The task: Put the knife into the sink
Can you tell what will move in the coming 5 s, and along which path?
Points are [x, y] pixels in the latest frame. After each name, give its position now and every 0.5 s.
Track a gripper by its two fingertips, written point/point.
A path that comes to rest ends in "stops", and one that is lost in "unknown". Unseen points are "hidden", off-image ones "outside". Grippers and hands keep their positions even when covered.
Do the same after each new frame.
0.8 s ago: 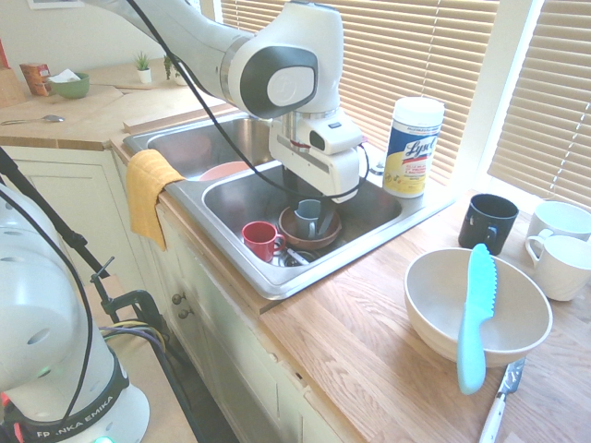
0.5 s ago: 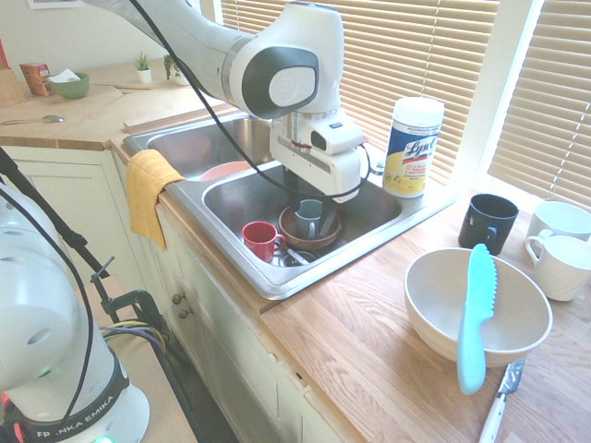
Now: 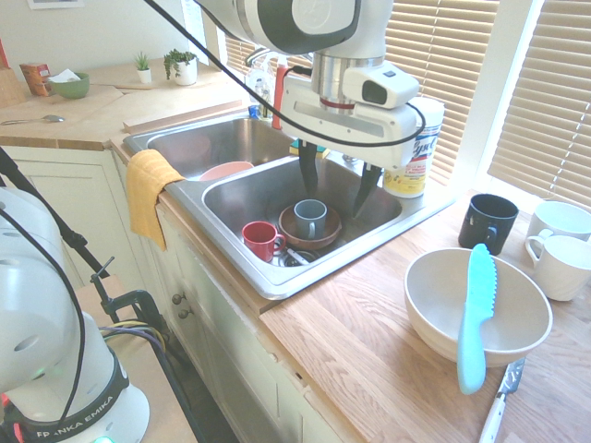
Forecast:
light blue plastic knife: [477, 314] [477, 314] [477, 314] [477, 314] [473, 309] [466, 300] [466, 277] [473, 241] [432, 207] [367, 174] [312, 162]
gripper: [357, 212]/[316, 194] [430, 273]/[368, 251] [490, 326]/[424, 300] [490, 336]/[428, 307] [479, 327]/[430, 303] [469, 326]/[437, 310] [466, 313]/[454, 307] [475, 265]/[462, 260] [461, 206]/[451, 203] [376, 157]/[369, 154] [307, 173]/[304, 171]

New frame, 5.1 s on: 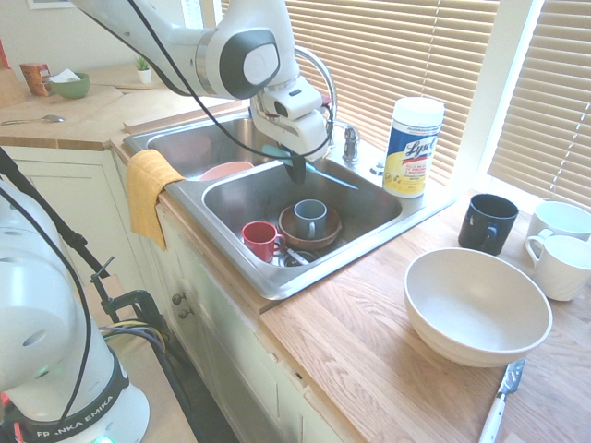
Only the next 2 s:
light blue plastic knife: [308, 168] [311, 203] [310, 232] [306, 249] [307, 262]
gripper: [303, 179]/[300, 176] [299, 220]/[296, 217] [301, 245]/[299, 242] [298, 261]/[296, 258] [302, 263]/[298, 257]

